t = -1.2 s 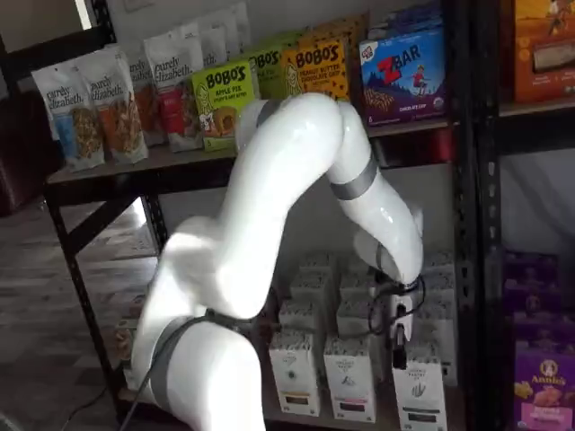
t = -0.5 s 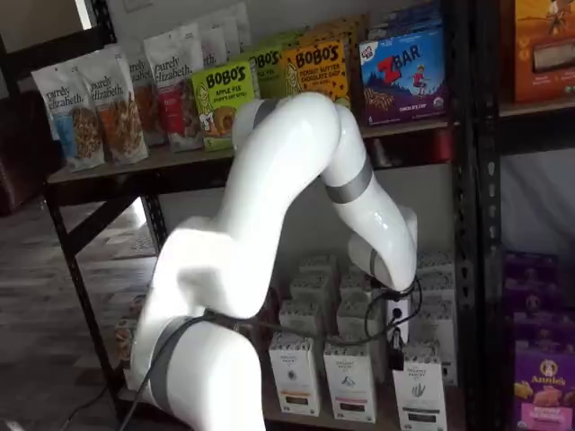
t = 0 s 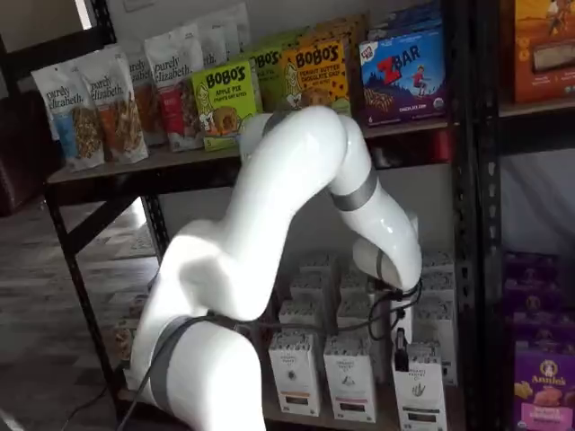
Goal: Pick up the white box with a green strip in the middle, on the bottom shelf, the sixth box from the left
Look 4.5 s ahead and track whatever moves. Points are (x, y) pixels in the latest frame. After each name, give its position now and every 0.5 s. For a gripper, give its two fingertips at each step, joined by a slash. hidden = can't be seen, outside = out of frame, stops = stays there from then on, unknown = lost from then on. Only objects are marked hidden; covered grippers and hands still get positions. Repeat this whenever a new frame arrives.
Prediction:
white box with green strip: (420, 390) (420, 390) (420, 390) (420, 390) (419, 390) (417, 391) (409, 392) (393, 395) (366, 386) (349, 381)
gripper: (402, 368)/(403, 337) (405, 373)/(406, 343) (407, 378)/(408, 349) (407, 378)/(408, 353) (408, 375)/(408, 355) (406, 373)/(407, 356) (398, 375)/(399, 357) (377, 379)/(379, 360) (349, 372)/(352, 352) (325, 348)/(329, 328)

